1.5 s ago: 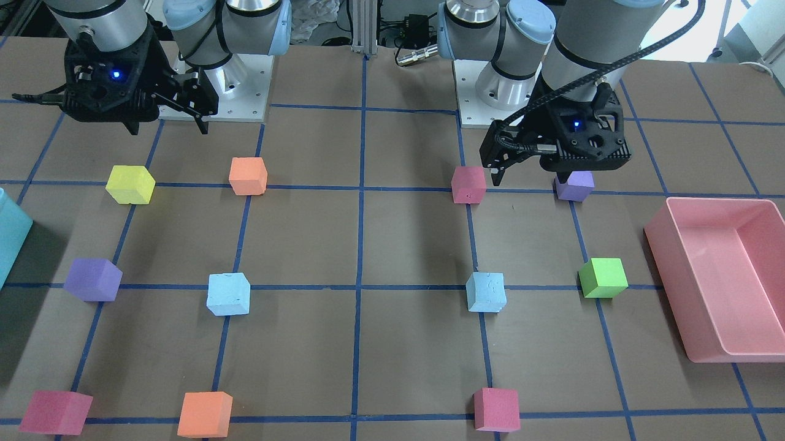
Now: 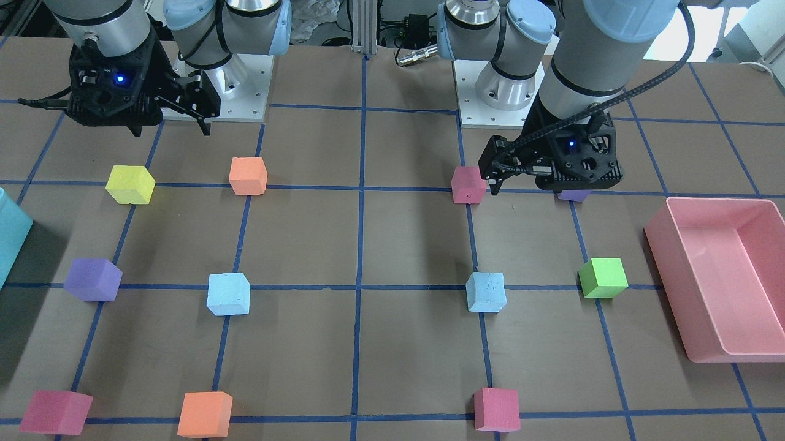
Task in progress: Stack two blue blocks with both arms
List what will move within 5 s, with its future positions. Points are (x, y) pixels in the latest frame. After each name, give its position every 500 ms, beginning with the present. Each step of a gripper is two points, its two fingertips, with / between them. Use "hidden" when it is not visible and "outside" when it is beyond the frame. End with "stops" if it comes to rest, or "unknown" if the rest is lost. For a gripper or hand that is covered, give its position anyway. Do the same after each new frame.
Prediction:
light blue block: (228, 294) (228, 294) (228, 294) (228, 294) (230, 295) (244, 306) (259, 316) (307, 344) (342, 361) (353, 362) (355, 363)
light blue block: (486, 293) (486, 293) (486, 293) (486, 293) (486, 293) (485, 292) (484, 292) (489, 292) (498, 298) (506, 307) (487, 315)
robot's left gripper: (552, 189)/(495, 191) (536, 225)/(483, 228) (515, 257)/(469, 259) (506, 273)/(462, 276) (504, 281)/(461, 283) (504, 288)/(461, 290) (494, 291)/(469, 292) (497, 291)/(471, 293) (509, 294)/(482, 295) (519, 303)/(491, 305) (517, 312)/(488, 313)
robot's right gripper: (206, 133)/(143, 133) (216, 201)/(155, 203) (230, 266)/(175, 270) (247, 280)/(197, 285) (253, 284)/(206, 288) (249, 289)/(212, 294) (257, 303)/(226, 306) (330, 343)/(298, 345) (362, 360)/(333, 360) (371, 357)/(343, 358) (378, 355)/(333, 355)

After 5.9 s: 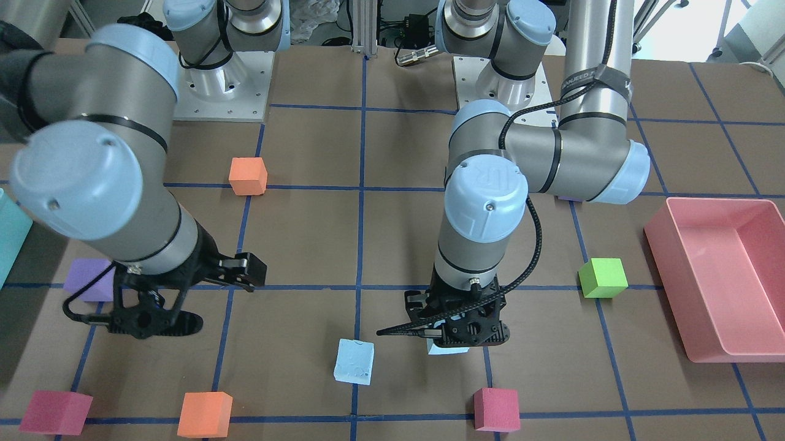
light blue block: (448, 332) (413, 337) (378, 343) (352, 347) stops
robot's left gripper: (464, 327)/(434, 328) (406, 354)/(375, 356) (371, 345)/(342, 346) (367, 343)/(339, 343) (370, 346)/(341, 346) (369, 353)/(341, 353) (380, 354)/(333, 354) (430, 332)/(370, 330) (545, 230)/(476, 226) (567, 180)/(502, 179) (562, 179)/(499, 177)
robot's right gripper: (254, 288)/(192, 285) (214, 199)/(152, 197) (214, 174)/(153, 171) (216, 153)/(156, 148) (214, 155)/(154, 150) stops

